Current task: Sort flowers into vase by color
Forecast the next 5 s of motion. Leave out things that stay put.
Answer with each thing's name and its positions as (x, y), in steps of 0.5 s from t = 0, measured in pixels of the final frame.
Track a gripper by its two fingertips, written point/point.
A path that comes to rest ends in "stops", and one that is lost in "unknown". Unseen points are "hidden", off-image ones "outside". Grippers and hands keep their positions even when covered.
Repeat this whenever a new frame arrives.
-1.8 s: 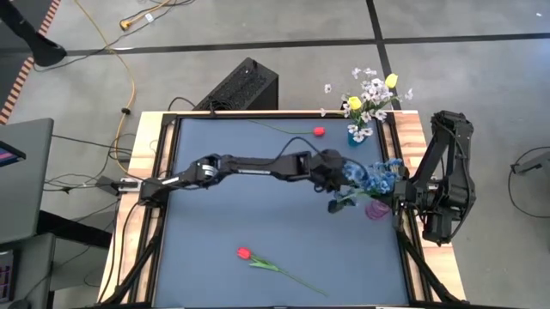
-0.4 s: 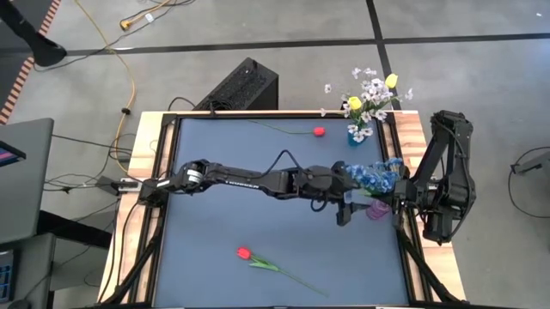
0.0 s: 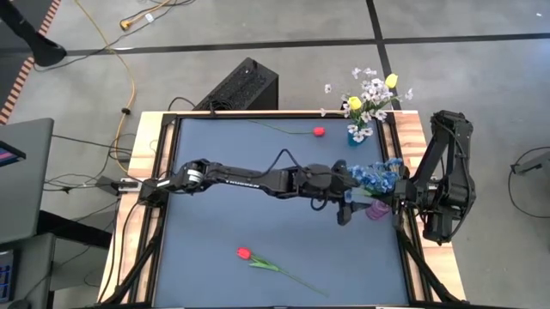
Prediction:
robot's left gripper: (368, 186)/(371, 204) (370, 193)/(371, 205) (371, 190)/(371, 194) (371, 194)/(371, 194) (371, 194)/(371, 194) (371, 194)/(371, 194) (370, 195)/(370, 195) (368, 198)/(368, 198) stops
robot's right gripper: (372, 195)/(372, 193) (372, 195)/(372, 193) (372, 196)/(372, 194) (374, 202)/(375, 194) (386, 211)/(386, 202) (400, 232)/(400, 223) (396, 244)/(399, 236) (386, 226)/(393, 215) (387, 216)/(395, 206) (383, 207)/(393, 199) (379, 199)/(389, 193)

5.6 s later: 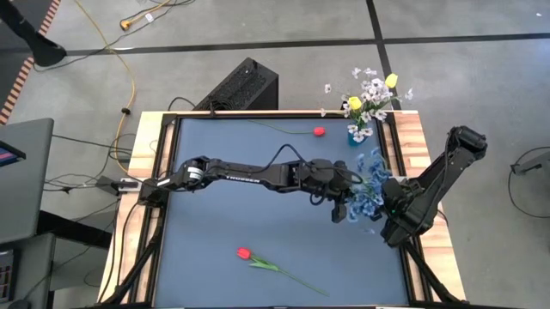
blue flower bunch: (369, 192) (370, 191) (373, 186) (374, 186) (375, 186) (374, 186) (373, 186) (371, 185) (371, 184) (372, 181) (372, 179)
robot's left gripper: (364, 199)/(364, 199) (364, 195)/(364, 195) (363, 189)/(363, 189) (363, 188)/(363, 188) (365, 187)/(365, 187) (365, 187)/(365, 187) (364, 187)/(364, 187) (364, 185)/(364, 185) (364, 185)/(364, 186) (351, 178)/(352, 184) (347, 177)/(348, 182)
robot's right gripper: (378, 194)/(384, 191) (383, 197)/(384, 196) (389, 213)/(391, 211) (395, 211)/(400, 201) (394, 212)/(396, 202) (384, 211)/(381, 198) (377, 202)/(375, 187) (366, 196)/(368, 182) (368, 189)/(368, 188) (375, 183)/(375, 183) (375, 184)/(375, 183)

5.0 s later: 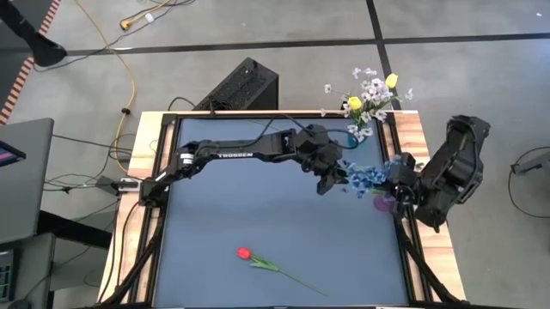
blue flower bunch: (372, 179) (375, 182) (378, 185) (381, 190) (387, 191) (392, 194) (394, 195) stops
robot's left gripper: (347, 177)/(348, 182) (338, 179)/(338, 184) (335, 201)/(335, 207) (350, 207)/(350, 214) (350, 208)/(350, 214) (346, 206)/(346, 213) (360, 194)/(362, 204) (368, 184)/(371, 198) (345, 183)/(346, 196) (343, 177)/(341, 191) (360, 191)/(356, 207)
robot's right gripper: (375, 184)/(375, 183) (377, 188)/(377, 188) (382, 190)/(382, 189) (388, 193)/(388, 193) (387, 193)/(387, 185) (399, 205)/(398, 193) (397, 184)/(395, 174) (390, 176)/(388, 167) (390, 205)/(381, 195) (417, 238)/(420, 228) (420, 252)/(422, 240)

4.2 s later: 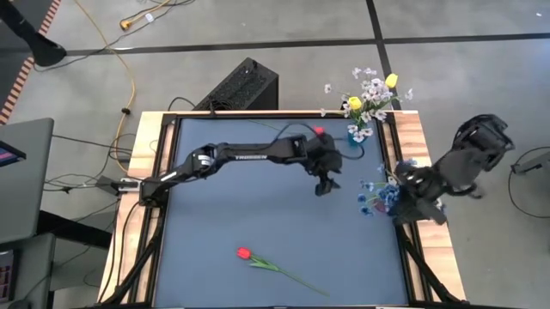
blue flower bunch: (393, 193) (395, 192) (396, 190) (395, 186) (389, 181) (383, 178) (380, 168) (380, 167) (381, 168) (384, 173) (388, 170)
robot's left gripper: (340, 175)/(340, 188) (358, 185)/(354, 201) (354, 190)/(351, 205) (351, 195)/(348, 210) (352, 196)/(349, 211) (354, 199)/(349, 214) (349, 202)/(346, 216) (352, 197)/(350, 212) (358, 199)/(357, 213) (368, 192)/(367, 207) (368, 194)/(368, 209)
robot's right gripper: (394, 225)/(389, 217) (412, 235)/(416, 225) (408, 231)/(414, 221) (394, 216)/(399, 205) (391, 210)/(395, 201) (390, 207)/(392, 202) (385, 196)/(387, 191) (385, 198)/(388, 191) (384, 204)/(388, 196) (388, 215)/(393, 206) (389, 209)/(393, 201)

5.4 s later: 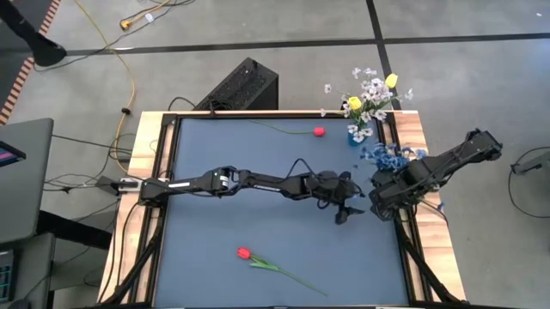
blue flower bunch: (391, 168) (393, 169) (398, 169) (403, 167) (404, 166) (405, 168) (403, 170) (402, 170) (399, 169) (396, 170) (402, 172)
robot's left gripper: (366, 198)/(365, 212) (361, 204)/(360, 218) (353, 203)/(351, 218) (346, 206)/(344, 220) (343, 207)/(342, 221) (342, 208)/(341, 221) (341, 208)/(340, 221) (340, 208)/(339, 221) (340, 208)/(339, 221) (355, 202)/(354, 216) (369, 183)/(371, 199)
robot's right gripper: (386, 202)/(390, 198) (386, 210)/(390, 206) (388, 206)/(396, 205) (385, 198)/(399, 198) (382, 199)/(397, 200) (384, 210)/(398, 210) (383, 206)/(393, 205) (384, 204)/(392, 203) (384, 203)/(391, 199) (387, 222)/(389, 215) (408, 235)/(410, 227)

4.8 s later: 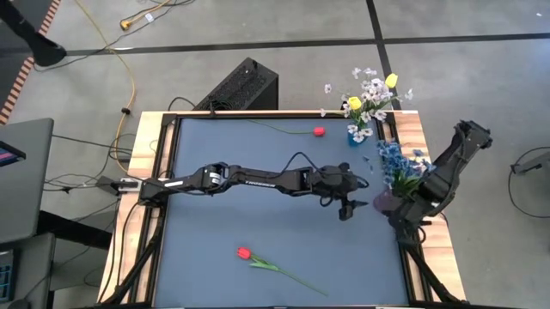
robot's left gripper: (366, 188)/(368, 203) (370, 187)/(372, 203) (367, 192)/(369, 208) (364, 194)/(365, 210) (359, 196)/(360, 211) (344, 202)/(344, 216) (338, 193)/(338, 208) (336, 192)/(335, 206) (335, 192)/(335, 206) (345, 194)/(344, 208) (364, 193)/(363, 209)
robot's right gripper: (401, 232)/(402, 224) (407, 233)/(408, 225) (398, 239)/(400, 231) (395, 236)/(398, 228) (386, 225)/(396, 217) (387, 218)/(399, 213) (378, 212)/(391, 208) (379, 210)/(392, 207) (379, 205)/(391, 202) (386, 216)/(396, 209) (381, 218)/(386, 207)

